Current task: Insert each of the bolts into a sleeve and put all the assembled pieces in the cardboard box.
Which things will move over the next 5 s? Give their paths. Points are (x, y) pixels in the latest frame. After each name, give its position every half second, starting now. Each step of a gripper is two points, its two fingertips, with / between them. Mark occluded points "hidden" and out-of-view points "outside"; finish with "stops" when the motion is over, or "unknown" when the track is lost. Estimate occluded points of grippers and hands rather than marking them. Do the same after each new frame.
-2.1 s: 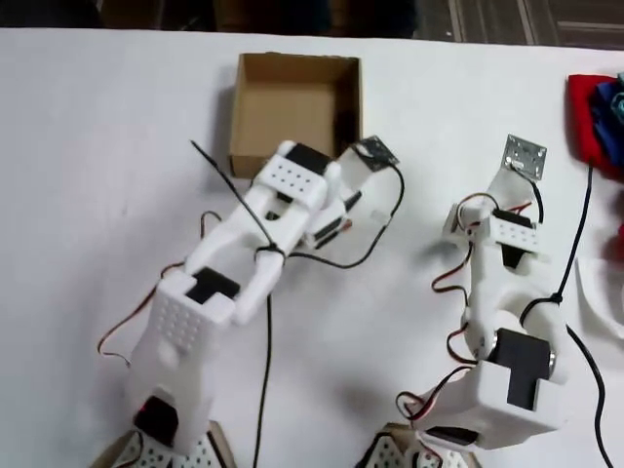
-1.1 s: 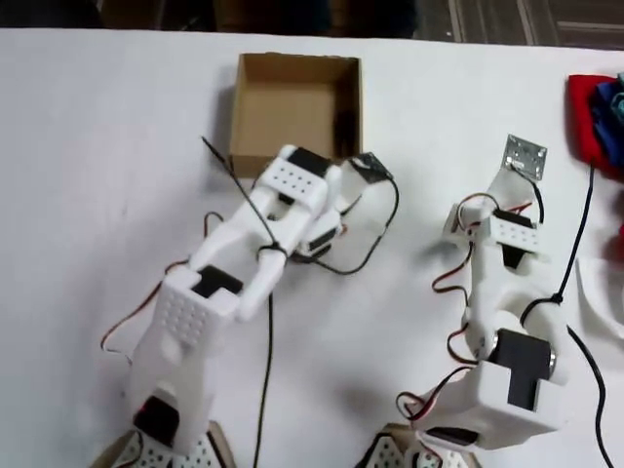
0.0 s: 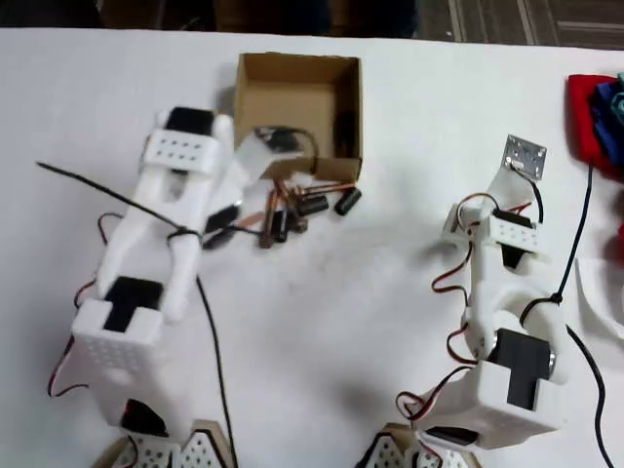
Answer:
copper bolt: (234, 228) (211, 238) (198, 245) stops
left gripper: (206, 234)/(212, 246) (182, 235)/(183, 247) (173, 241)/(175, 253) (168, 232)/(184, 237) (164, 226)/(193, 227) (164, 232)/(207, 237) (167, 238)/(227, 225) (158, 242)/(213, 220) (160, 247)/(215, 227) (160, 246)/(214, 229) (163, 244)/(209, 236)

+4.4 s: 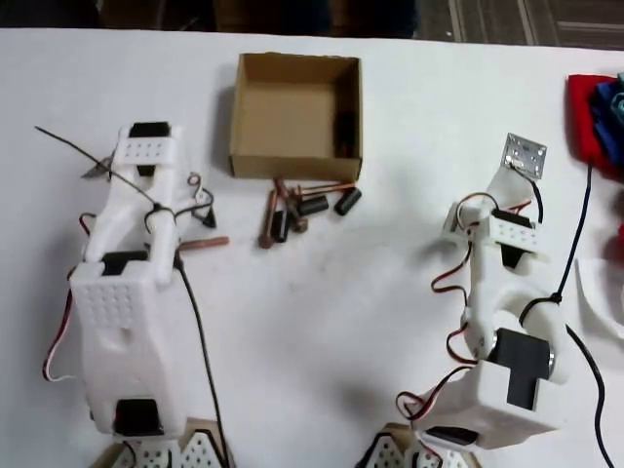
copper bolt: (198, 245) (197, 246) (196, 247) (191, 247) (191, 250) (193, 247) (192, 249) hidden hidden (217, 76) (280, 85)
black sleeve: hidden hidden hidden hidden hidden hidden hidden hidden (412, 187) (338, 133) (312, 139)
left gripper: (160, 247)/(215, 227) (163, 244)/(210, 235) (165, 242)/(206, 242) (174, 243)/(202, 247) (182, 243)/(203, 247) (185, 236)/(205, 239) (186, 235)/(202, 238) (182, 208)/(195, 211) (173, 109)/(192, 111) (198, 60)/(222, 63) (262, 66)/(291, 74)
right gripper: (462, 237)/(478, 241) (462, 237)/(478, 241) (462, 237)/(478, 241) (462, 237)/(478, 241) (462, 237)/(478, 241) (462, 237)/(478, 241) (462, 237)/(478, 241) (453, 230)/(470, 234) (400, 189)/(422, 190) (327, 134)/(349, 132) (301, 144)/(323, 138)

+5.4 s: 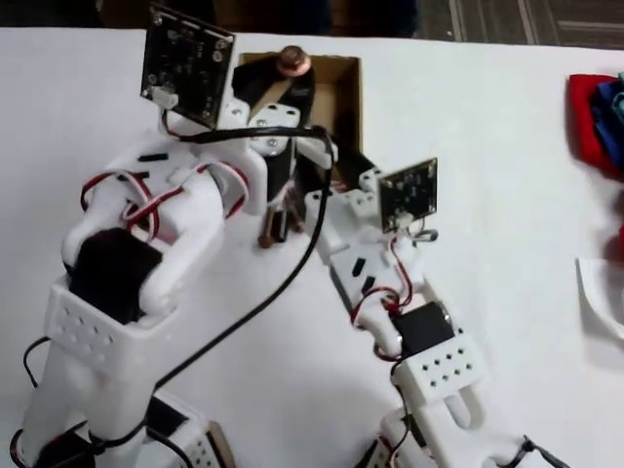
copper bolt: (294, 84) (297, 85) (298, 90) (296, 96) (303, 110) (312, 127) (314, 134) (319, 149) (324, 163) (325, 97) (322, 86)
black sleeve: (313, 143) hidden hidden hidden hidden hidden hidden hidden (326, 169) hidden hidden
left gripper: (278, 64)/(306, 74) (281, 66)/(310, 75) (281, 70)/(310, 80) (280, 77)/(308, 86) (288, 93)/(315, 103) (298, 115)/(325, 126) (283, 121)/(319, 136) (219, 133)/(254, 149) (155, 146)/(189, 161) (142, 189)/(169, 199) (142, 214)/(166, 221)
right gripper: (302, 149)/(324, 142) (299, 158)/(321, 150) (299, 161)/(320, 154) (299, 162)/(321, 154) (300, 161)/(322, 154) (302, 161)/(323, 153) (304, 162)/(326, 154) (308, 167)/(331, 160) (312, 172)/(335, 166) (314, 106)/(336, 102) (313, 94)/(333, 91)

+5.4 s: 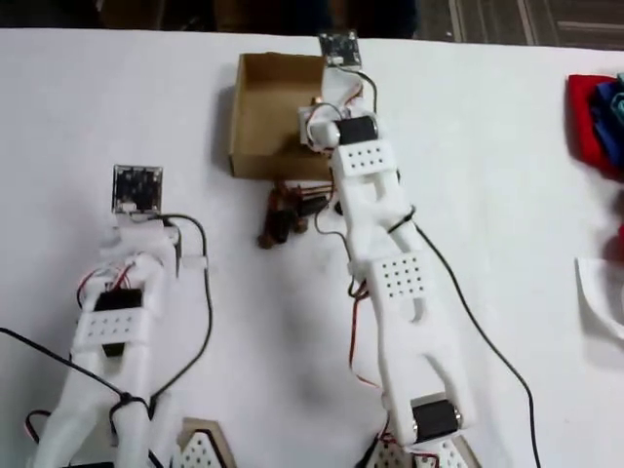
copper bolt: (319, 117) (319, 123) hidden hidden (331, 136) hidden (331, 136) stops
copper bolt: (268, 220) (268, 220) (268, 220) (268, 220) (268, 220) (268, 220) (257, 217) (245, 214) stops
black sleeve: (281, 226) (281, 226) (281, 226) (281, 226) (281, 226) (281, 226) hidden (290, 227) (322, 213) hidden hidden
left gripper: (142, 220)/(167, 226) (142, 220)/(167, 226) (142, 220)/(167, 226) (142, 220)/(167, 226) (142, 220)/(167, 226) (120, 225)/(144, 225) (85, 231)/(110, 224) (84, 231)/(109, 224) (114, 226)/(140, 226) (173, 217)/(195, 220) (218, 211)/(240, 216)
right gripper: (311, 124)/(330, 121) (311, 129)/(331, 126) (311, 131)/(338, 126) (318, 130)/(346, 125) (327, 143)/(354, 137) (306, 185)/(332, 176) (267, 223)/(295, 217) (273, 222)/(297, 223) (315, 205)/(334, 208) (376, 225)/(394, 225) (401, 243)/(420, 242)

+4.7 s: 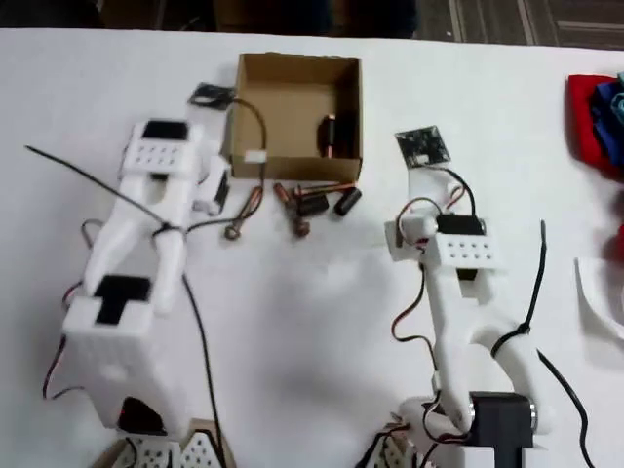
copper bolt: (244, 214) (244, 214) (244, 214) (238, 242) (232, 271) (231, 284) (232, 287) (233, 289) (233, 289) (229, 286) (219, 283)
left gripper: (198, 213)/(217, 214) (232, 210)/(255, 216) (232, 225)/(247, 233) (221, 246)/(230, 257) (210, 267)/(213, 280) (204, 265)/(212, 278) (201, 248)/(223, 258) (200, 267)/(249, 286) (200, 281)/(262, 287) (187, 284)/(248, 277) (200, 277)/(229, 277)
right gripper: (400, 244)/(418, 243) (403, 242)/(421, 241) (414, 242)/(433, 241) (413, 244)/(431, 244) (411, 247)/(430, 247) stops

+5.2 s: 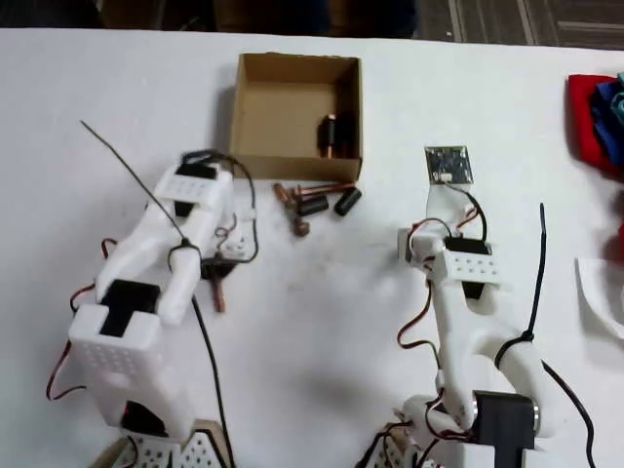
copper bolt: (215, 282) (219, 257) (219, 257) (222, 246) (214, 190) (234, 150) (271, 142) (280, 141) (279, 139) (281, 141) (283, 142)
black sleeve: hidden hidden hidden hidden (393, 225) (336, 205) (304, 192) (295, 190) stops
left gripper: (205, 274)/(221, 277) (215, 243)/(232, 248) (216, 241)/(234, 247) (219, 229)/(234, 234) (208, 172)/(226, 178) (220, 140)/(241, 146) (256, 127)/(278, 136) (262, 125)/(285, 131) (258, 123)/(281, 128) (262, 125)/(284, 131) (265, 128)/(288, 134)
right gripper: (409, 250)/(428, 250) (409, 250)/(428, 250) (409, 250)/(428, 250) (407, 247)/(425, 246) (383, 231)/(403, 229) (326, 210)/(347, 205) (293, 199)/(315, 191) (285, 198)/(306, 188) stops

